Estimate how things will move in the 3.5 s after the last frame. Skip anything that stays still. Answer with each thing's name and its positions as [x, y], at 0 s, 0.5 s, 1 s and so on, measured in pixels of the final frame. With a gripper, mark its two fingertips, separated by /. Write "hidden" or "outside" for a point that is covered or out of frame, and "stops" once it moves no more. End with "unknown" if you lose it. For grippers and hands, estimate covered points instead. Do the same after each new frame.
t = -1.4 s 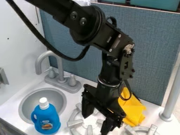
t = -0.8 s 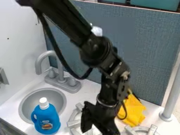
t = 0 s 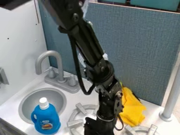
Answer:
gray plush toy: hidden hidden hidden [85, 111] [75, 121] [76, 120] [76, 120] [78, 120]
black robot gripper: outside outside outside [81, 105]/[94, 109] [71, 116]/[83, 120] [70, 117]/[84, 121] [69, 118]/[85, 122] [70, 114]/[88, 118]

